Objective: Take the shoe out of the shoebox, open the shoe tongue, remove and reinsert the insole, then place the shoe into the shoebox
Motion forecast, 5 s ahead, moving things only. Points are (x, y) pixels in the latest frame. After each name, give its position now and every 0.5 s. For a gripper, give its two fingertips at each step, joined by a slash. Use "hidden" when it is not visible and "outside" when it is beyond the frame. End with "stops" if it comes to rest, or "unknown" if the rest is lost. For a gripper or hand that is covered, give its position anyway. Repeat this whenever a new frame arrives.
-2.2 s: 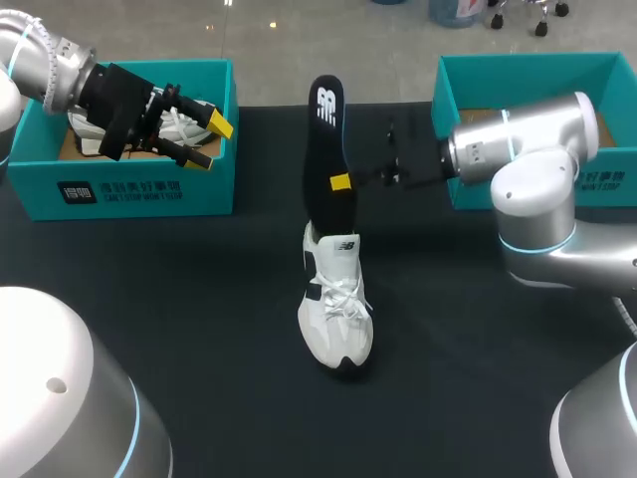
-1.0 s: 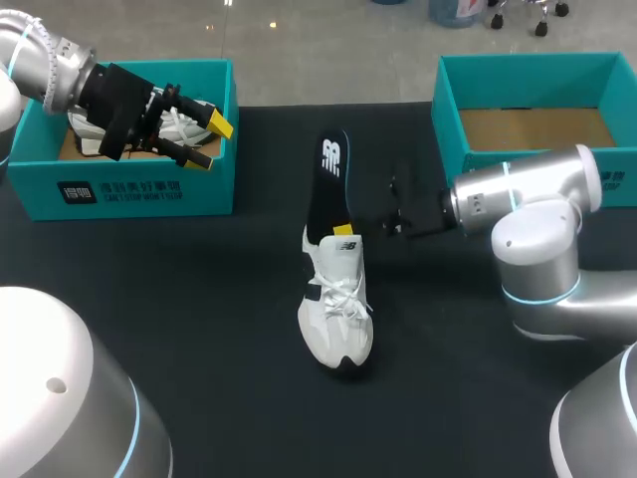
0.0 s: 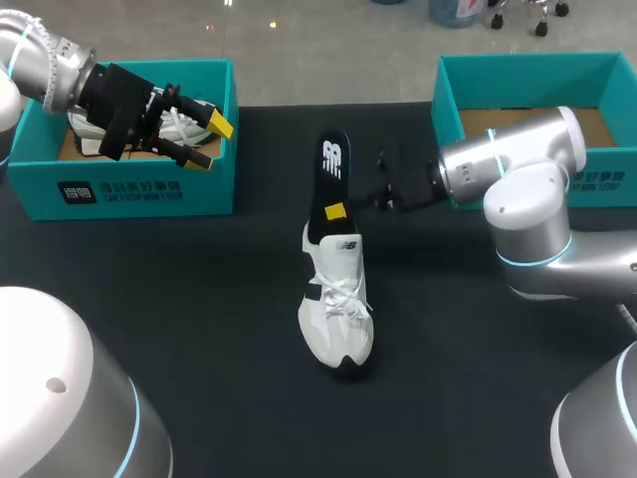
black insole: (334, 214) (335, 236) (335, 235) (335, 246) (335, 261) (335, 262) (335, 275) (335, 284) stops
right gripper: (326, 214)/(327, 218) (329, 237)/(330, 241) (327, 216)/(328, 220) (327, 221)/(328, 225) (326, 237)/(327, 241) (318, 225)/(320, 229) (318, 233)/(320, 237) (316, 237)/(320, 246) (313, 229)/(315, 233) (314, 239)/(316, 243) (309, 228)/(311, 232)

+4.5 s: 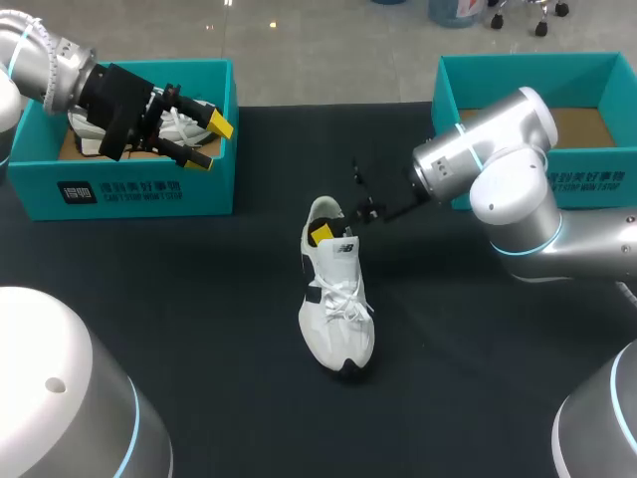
right gripper: (314, 239)/(316, 243) (309, 228)/(311, 232) (304, 217)/(306, 221) (303, 194)/(305, 198) (312, 171)/(324, 173) (323, 164)/(333, 166) (329, 173)/(333, 175) (332, 188)/(336, 189) (332, 217)/(336, 217) (333, 241)/(337, 241) (334, 253)/(338, 253)

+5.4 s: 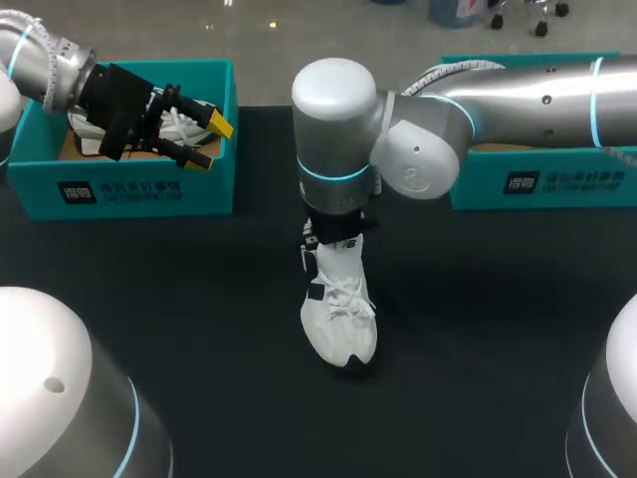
right gripper: (334, 260)/(338, 260) (337, 247)/(341, 247) (335, 245)/(339, 244) (335, 244)/(339, 243) (341, 244)/(345, 243) (338, 251)/(342, 250) (332, 249)/(336, 248) (333, 249)/(337, 248) (335, 248)/(339, 247) (340, 240)/(344, 240) (338, 252)/(342, 252)

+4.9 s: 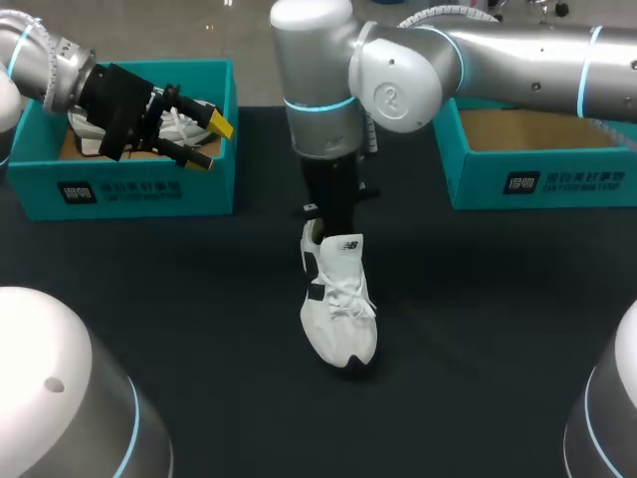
right gripper: (338, 249)/(342, 249) (337, 265)/(341, 265) (330, 265)/(352, 260) (323, 264)/(363, 254) (316, 264)/(374, 249) (316, 270)/(378, 257) (319, 272)/(366, 264) (336, 274)/(343, 273) (339, 272)/(343, 271) (339, 264)/(343, 263) (343, 256)/(347, 255)

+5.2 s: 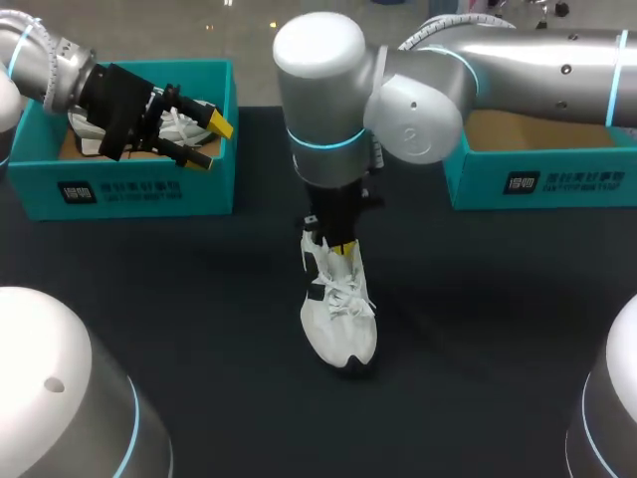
white sneaker: (336, 288) (336, 288) (336, 288) (336, 288) (336, 288) (336, 288) (336, 288) (336, 288) (336, 288) (337, 288) (341, 261)
black insole: hidden hidden (336, 288) (336, 288) (336, 288) (336, 288) (336, 288) (336, 288) (336, 288) (337, 288) (341, 263)
right gripper: (340, 255)/(344, 254) (339, 244)/(343, 242) (337, 233)/(342, 229) (327, 223)/(342, 200) (327, 218)/(336, 183) (334, 213)/(334, 178) (334, 217)/(332, 182) (329, 229)/(327, 192) (328, 229)/(327, 209) (328, 226)/(327, 218) (333, 197)/(332, 191)

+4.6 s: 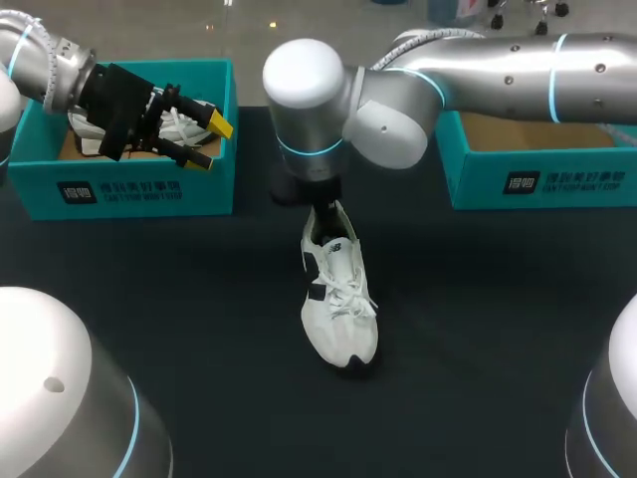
white sneaker: (337, 288) (342, 255) (354, 210) (370, 163) (375, 141) (404, 112) (475, 87) (535, 79) (573, 81) (611, 83) (628, 93)
black insole: (337, 288) (342, 257) (354, 213) (370, 167) (375, 146) (404, 117) (475, 92) (535, 85) (573, 87) (611, 89) (628, 98)
right gripper: (328, 225)/(327, 219) (334, 190)/(333, 184) (344, 138)/(343, 132) (357, 82)/(356, 76) (363, 60)/(362, 54) (390, 31)/(389, 25) (456, 12)/(455, 6) (516, 9)/(515, 3) (557, 14)/(557, 8) (598, 20)/(598, 14) outside

